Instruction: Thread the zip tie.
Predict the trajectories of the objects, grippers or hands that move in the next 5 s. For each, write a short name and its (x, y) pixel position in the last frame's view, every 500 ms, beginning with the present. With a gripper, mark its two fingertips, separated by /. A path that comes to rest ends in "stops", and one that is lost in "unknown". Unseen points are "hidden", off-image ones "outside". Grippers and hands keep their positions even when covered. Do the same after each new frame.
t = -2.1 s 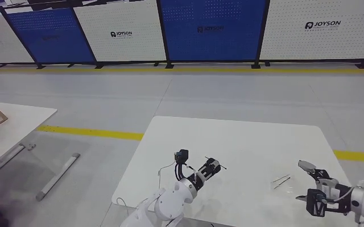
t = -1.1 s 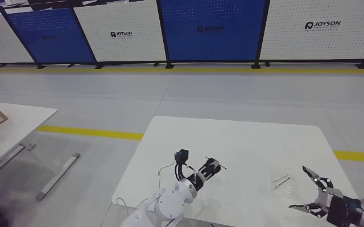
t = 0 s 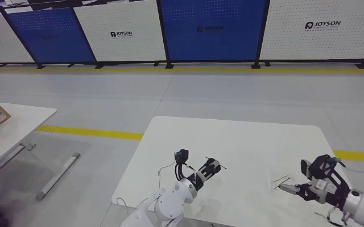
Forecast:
robot's right gripper: (279, 188)/(301, 164) (295, 179)/(316, 164) (299, 185)/(320, 172) (302, 182)/(328, 171) (289, 182)/(312, 166) (284, 174)/(303, 148) (282, 183)/(299, 157) (280, 184)/(295, 155) (282, 181)/(287, 173) (283, 185)/(286, 179) (281, 187)/(287, 177)

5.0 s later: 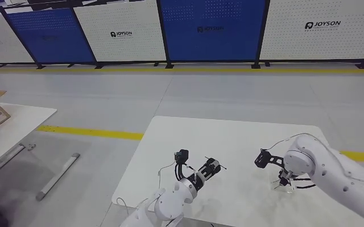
robot's right gripper: (281, 187)/(287, 177) (277, 188)/(283, 178) (276, 188)/(282, 180) (276, 187)/(281, 180) (277, 186)/(281, 181) (278, 184)/(279, 183) (275, 188)/(281, 178) (273, 188)/(278, 181) (276, 186)/(276, 186) (279, 184)/(279, 184) (274, 193)/(281, 181)

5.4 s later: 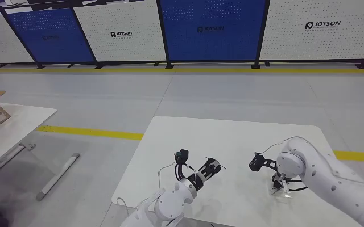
robot's right gripper: (275, 190)/(279, 183) (273, 193)/(279, 184) (275, 194)/(281, 184) (274, 192)/(280, 183) (275, 189)/(276, 187) (277, 185)/(278, 185) (282, 184)/(282, 184) (279, 189)/(284, 181) (277, 189)/(281, 181) (276, 187)/(279, 182) (278, 182)/(278, 182)

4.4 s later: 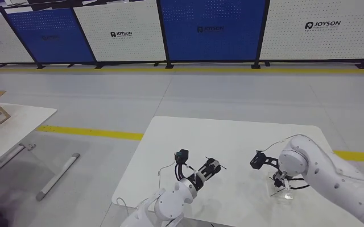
black zip tie: (277, 182) (278, 180) (283, 173) (285, 164) (279, 159) (270, 154) (260, 149) (255, 148) (253, 149) (251, 149) (250, 152)
robot's right gripper: (276, 188)/(280, 182) (278, 183)/(278, 183) (285, 177)/(285, 177) (279, 158)/(279, 158) (266, 155)/(267, 154) (258, 155)/(258, 155) (255, 145)/(256, 145) (253, 145)/(253, 145) (251, 145)/(251, 145) (249, 146)/(249, 146) (250, 150)/(251, 150)

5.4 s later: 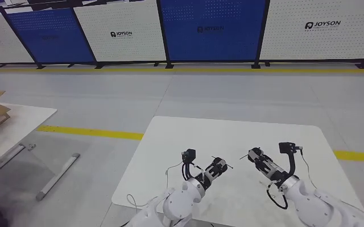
black zip tie: (250, 154) (249, 156) (249, 160) (255, 165) (255, 164) (254, 165) (251, 166) (249, 167) (248, 167) stops
robot's right gripper: (248, 151)/(249, 151) (246, 156)/(247, 156) (246, 156)/(246, 156) (255, 161)/(255, 161) (258, 160)/(258, 160) (253, 162)/(253, 162) (251, 164)/(252, 164) (250, 163)/(250, 164) (248, 164)/(248, 164) stops

